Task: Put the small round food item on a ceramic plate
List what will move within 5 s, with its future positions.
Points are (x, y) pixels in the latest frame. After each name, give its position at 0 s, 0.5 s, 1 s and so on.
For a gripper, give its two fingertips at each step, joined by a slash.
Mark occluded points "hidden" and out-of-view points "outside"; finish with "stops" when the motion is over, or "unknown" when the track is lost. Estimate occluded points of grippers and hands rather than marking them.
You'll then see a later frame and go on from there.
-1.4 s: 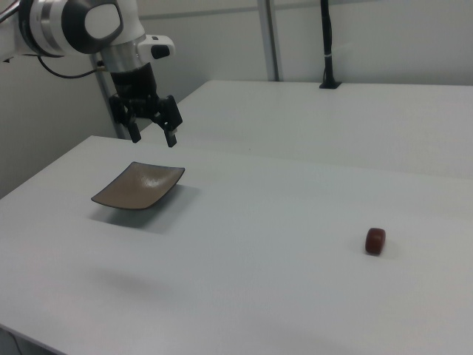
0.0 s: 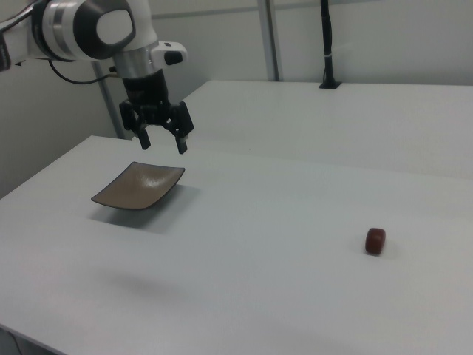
small dark red round food: (375, 241) (375, 241) (375, 241) (375, 241) (375, 241) (375, 241) (375, 241) (373, 239) (356, 210) (339, 181) (272, 165)
gripper: (182, 152)/(149, 149) (215, 157)/(179, 155) (278, 146)/(242, 144) (346, 163)/(309, 159) (386, 198)/(348, 193) (392, 229)/(354, 224) (394, 241)/(358, 236) (384, 241)/(370, 239) (379, 238)/(375, 237) (342, 181)/(338, 181) (250, 134)/(246, 134)

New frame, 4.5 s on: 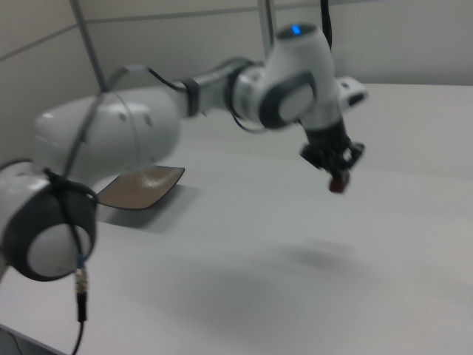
small dark red round food: (339, 180) (271, 165) (203, 149) (144, 138) (138, 154) (138, 175) (141, 182) (143, 187) (145, 192) stops
gripper: (342, 180)/(338, 180) (249, 134)/(245, 134) (180, 136)/(176, 136) (146, 137)/(142, 137) (140, 154)/(137, 153) (140, 176)/(137, 175) (147, 192)/(140, 191) (154, 191)/(131, 187) (154, 178)/(130, 173) (142, 143)/(116, 138) (152, 135)/(127, 126)

